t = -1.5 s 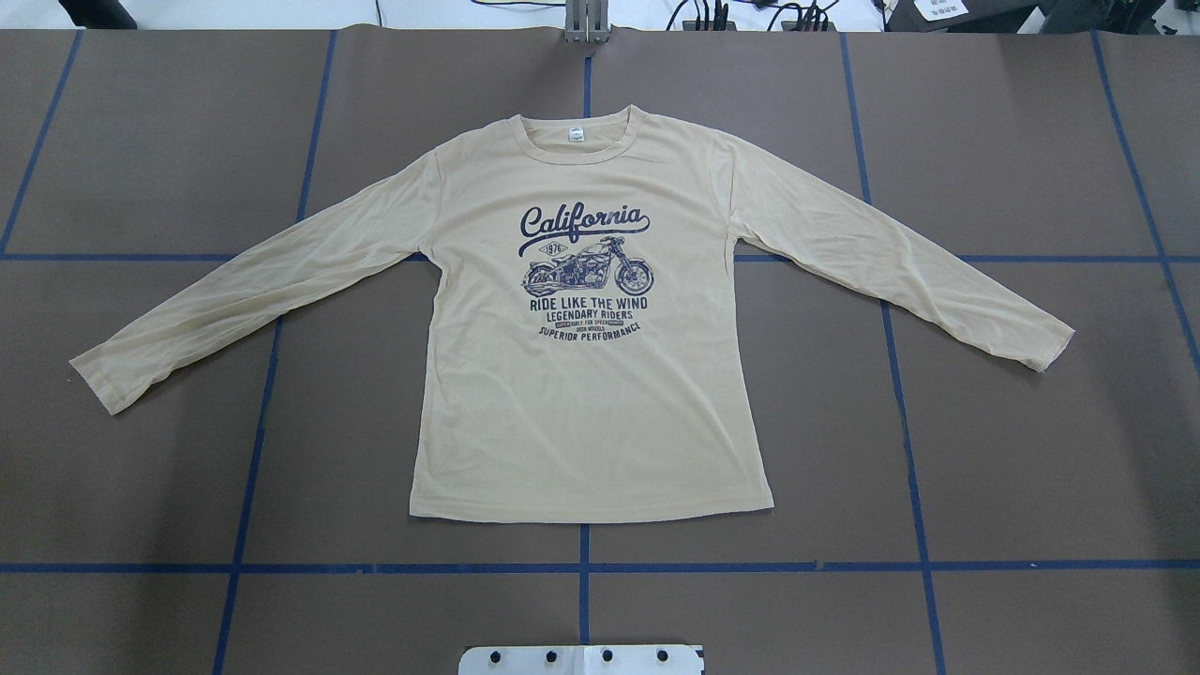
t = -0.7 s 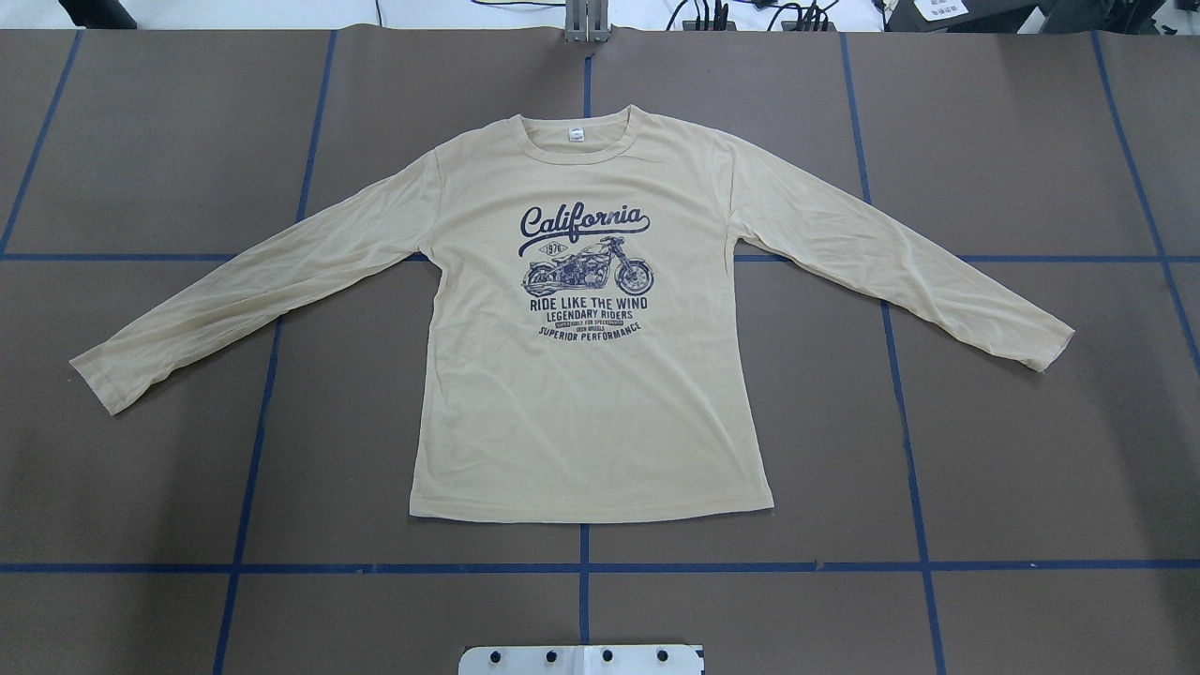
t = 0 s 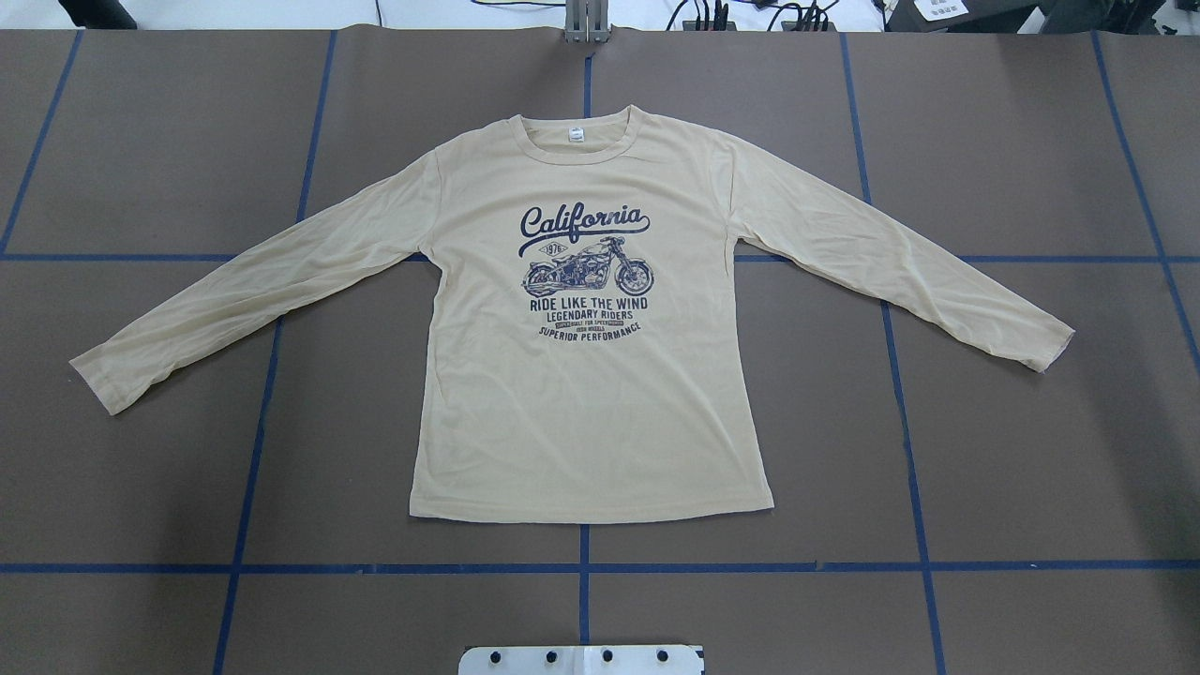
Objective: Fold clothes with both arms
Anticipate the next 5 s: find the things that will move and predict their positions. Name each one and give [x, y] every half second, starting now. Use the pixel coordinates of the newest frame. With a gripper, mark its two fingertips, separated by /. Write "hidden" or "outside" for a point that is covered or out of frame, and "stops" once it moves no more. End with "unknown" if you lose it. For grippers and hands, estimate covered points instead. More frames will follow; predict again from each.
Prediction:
robot's right gripper: outside outside outside [1072, 297]/[1136, 285] [1050, 315]/[1106, 302] [1041, 323]/[1087, 312] [1037, 332]/[1079, 321] [1045, 335]/[1072, 328] [1056, 332]/[1059, 331] [1035, 282]/[1036, 282] [900, 179]/[901, 179]

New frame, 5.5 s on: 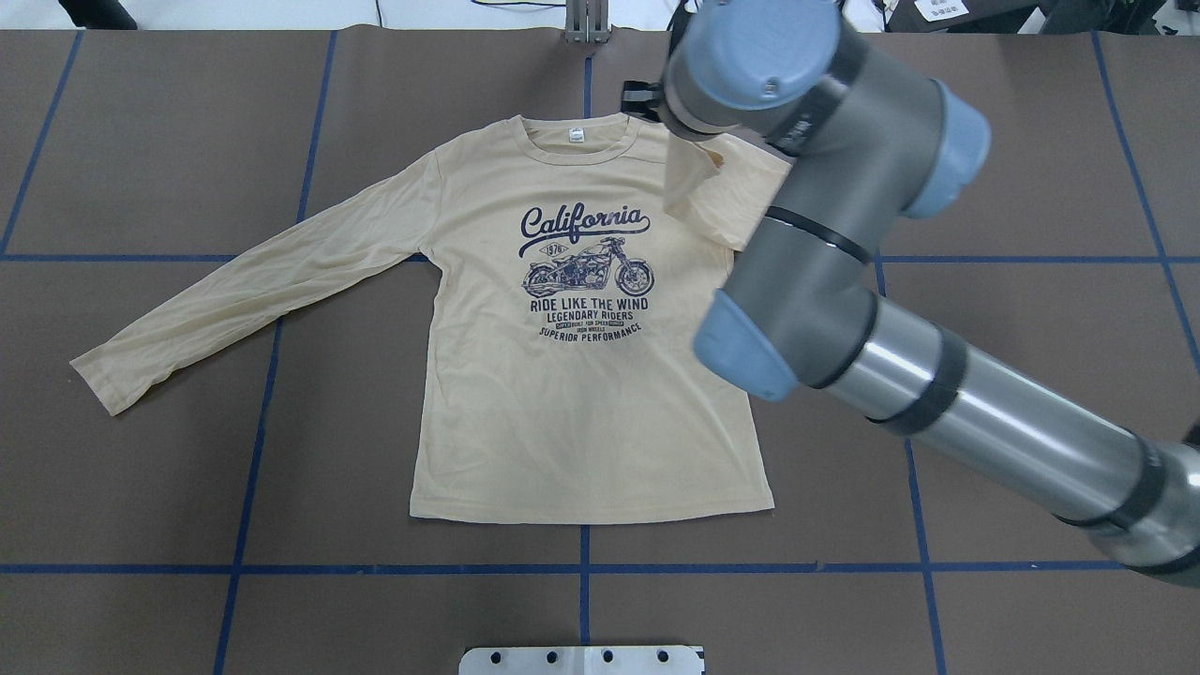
robot's left gripper: outside outside outside outside outside outside outside outside/[54, 321] [34, 327]/[93, 355] [79, 355]/[127, 382] [99, 374]/[134, 396]
robot's right gripper: [670, 120]/[671, 120] [500, 104]/[501, 104] [430, 123]/[430, 123] [347, 92]/[393, 107] [356, 78]/[437, 100] [497, 107]/[581, 118] [774, 174]/[858, 163] [1046, 233]/[1119, 208] [1196, 277]/outside stops

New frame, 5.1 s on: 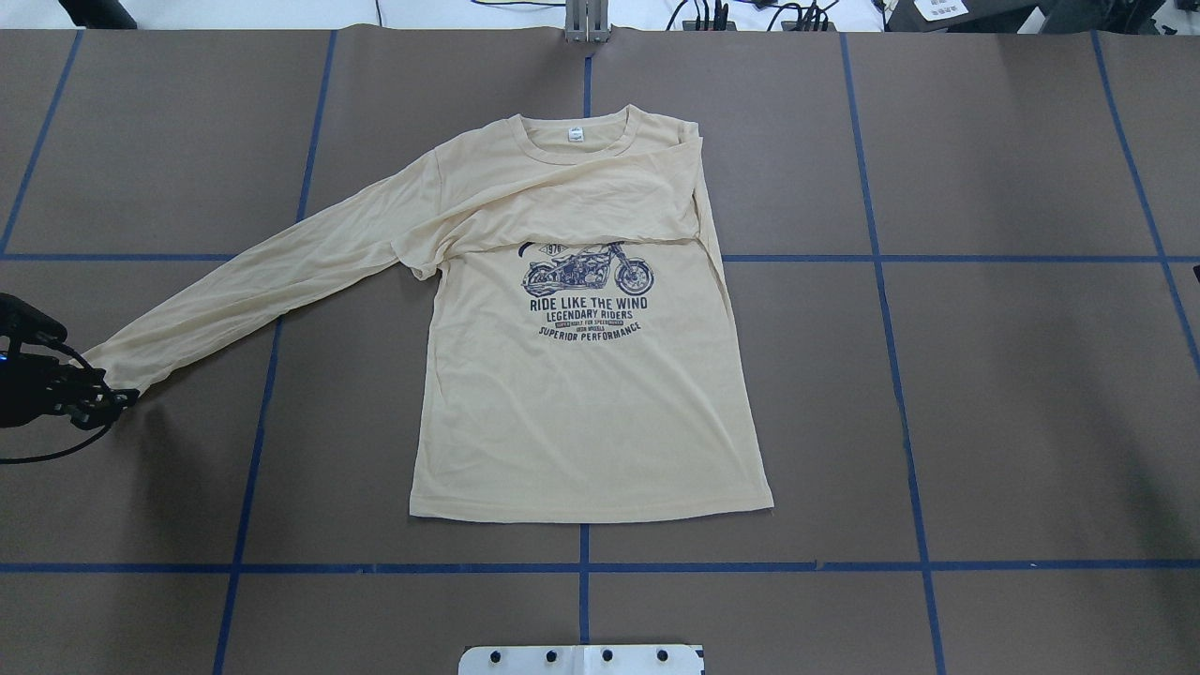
cream long-sleeve shirt: [536, 315] [536, 315] [536, 315] [538, 315] [552, 316] [566, 316] [578, 318] stops
robot's left gripper: [101, 377]/[135, 398] [104, 387]/[132, 405] [118, 394]/[118, 394] [130, 388]/[130, 389] [221, 322]/[221, 322] [396, 223]/[396, 223] [636, 168]/[636, 168] [700, 207]/[715, 205] [662, 212]/[733, 209] [522, 264]/[594, 272] [361, 324]/[433, 342]
robot's right gripper: [1198, 276]/outside [1198, 276]/outside [1198, 274]/outside [1197, 274]/outside [1197, 274]/outside [1198, 275]/outside [1197, 275]/outside [1196, 275]/outside [1192, 268]/outside [1103, 263]/[1170, 250] [926, 316]/[995, 313]

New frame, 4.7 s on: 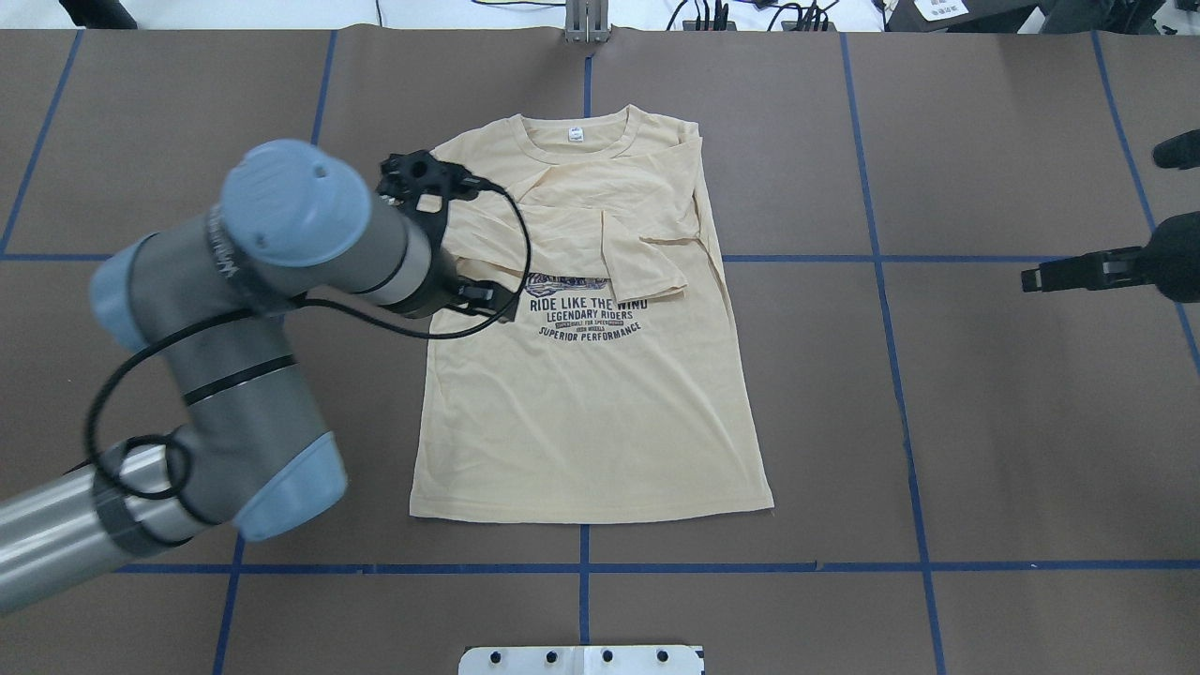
robot's left gripper: [432, 298]/[504, 313] [331, 344]/[405, 358] [356, 425]/[431, 423] [380, 488]/[447, 481] [396, 500]/[440, 496] [402, 505]/[433, 503] [400, 506]/[430, 504] [401, 507]/[429, 505] [410, 518]/[428, 517] [423, 518]/[424, 518] [426, 516]/[427, 516]
robot's right gripper: [1019, 283]/[1087, 277] [873, 338]/[943, 337] [820, 371]/[899, 374] [783, 417]/[861, 420] [780, 422]/[857, 425] [779, 425]/[856, 427] [778, 426]/[855, 428] [778, 427]/[855, 429] [778, 428]/[855, 430] [775, 433]/[852, 434] [763, 442]/[837, 444]

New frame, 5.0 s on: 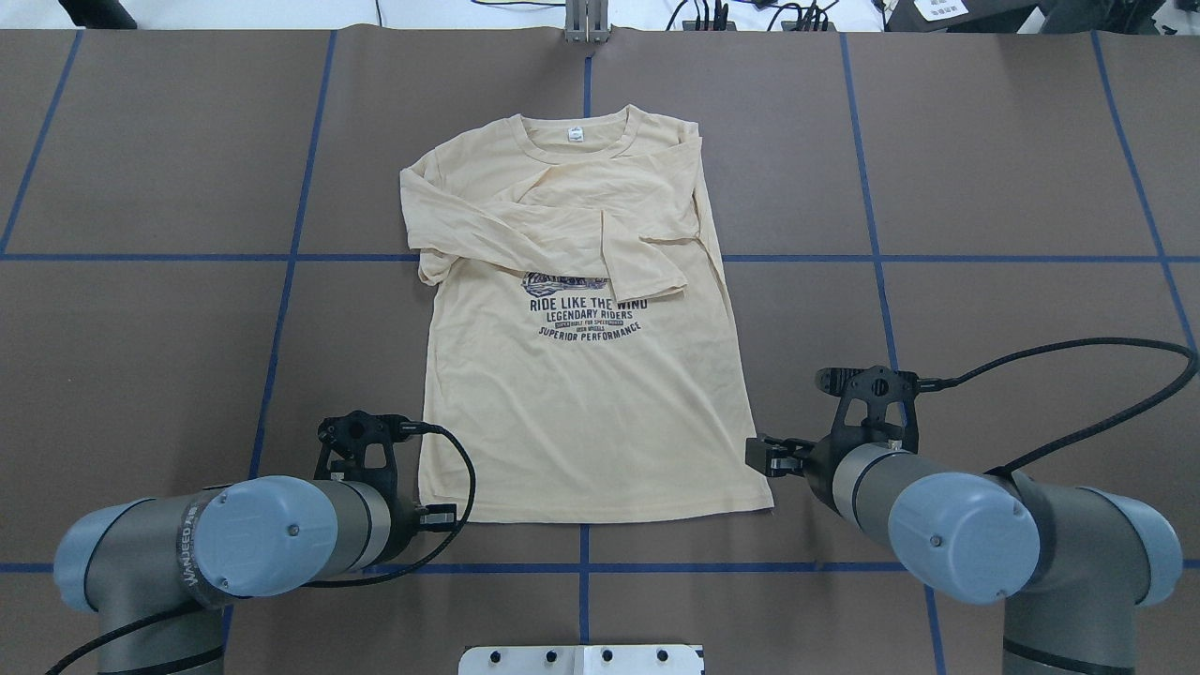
cream long-sleeve shirt: [581, 321] [581, 321] [581, 321] [581, 321] [581, 321] [581, 321] [582, 350] [584, 438] [579, 428] [576, 382] [575, 360]
robot's left gripper: [426, 516]/[427, 516] [428, 516]/[429, 516] [432, 516]/[433, 516] [432, 516]/[432, 516] [432, 516]/[433, 516] [433, 516]/[434, 516] [428, 525]/[429, 525] [375, 636]/[376, 636] [399, 593]/[400, 593] [398, 412]/[399, 412] [378, 316]/[378, 316]
robot's right gripper: [762, 442]/[837, 445] [757, 473]/[806, 474] [751, 492]/[787, 493] [752, 500]/[782, 501] [748, 500]/[772, 500] [749, 492]/[750, 492] [770, 488]/[771, 488] [819, 584]/[820, 584] [769, 516]/[769, 516] [739, 362]/[739, 362] [741, 290]/[742, 291]

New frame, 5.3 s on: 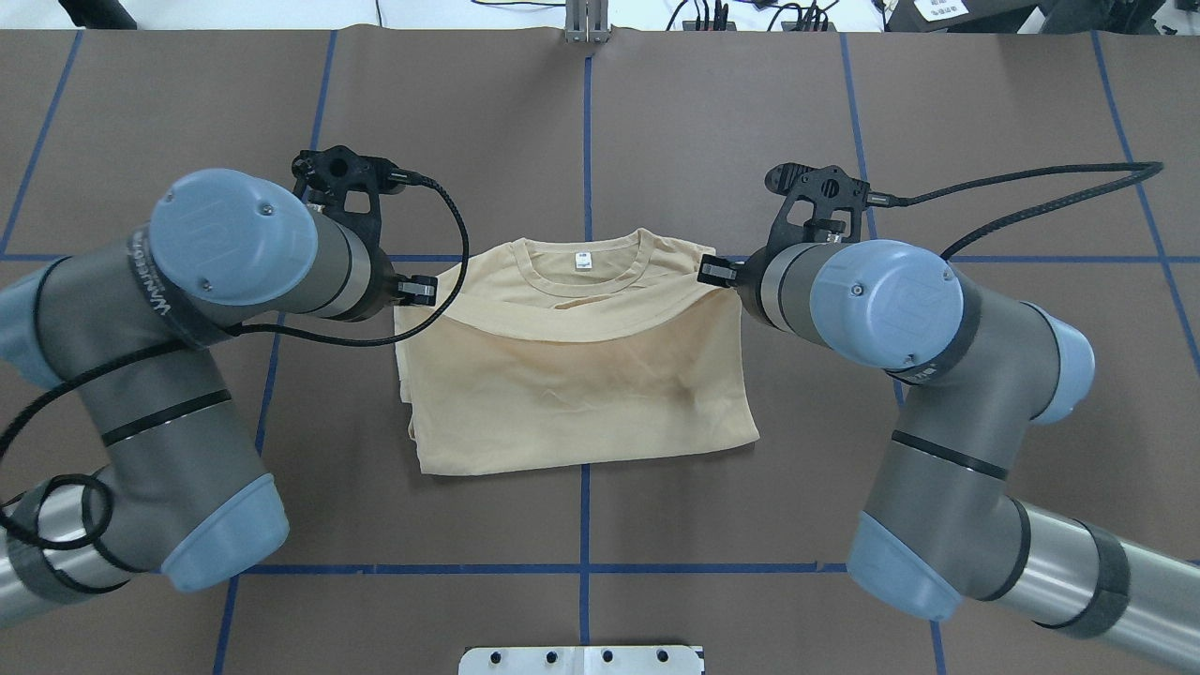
cream long-sleeve shirt: [574, 356] [574, 351] [574, 351] [574, 351] [574, 351] [574, 351] [574, 351] [574, 351] [574, 349] [549, 331] [519, 309]
robot's left gripper: [397, 296]/[397, 296] [407, 265]/[407, 265] [392, 241]/[414, 245] [362, 237]/[431, 253] [370, 314]/[437, 328] [405, 397]/[466, 407] [406, 414]/[456, 422] [423, 427]/[449, 431] [438, 435]/[440, 435] [403, 376]/[405, 376] [364, 212]/[366, 213]
robot's right gripper: [733, 277]/[733, 277] [728, 248]/[729, 248] [732, 218]/[754, 223] [719, 222]/[785, 231] [722, 224]/[791, 233] [719, 222]/[789, 231] [720, 222]/[789, 231] [719, 221]/[789, 231] [718, 223]/[787, 233] [714, 230]/[783, 239] [706, 238]/[775, 246]

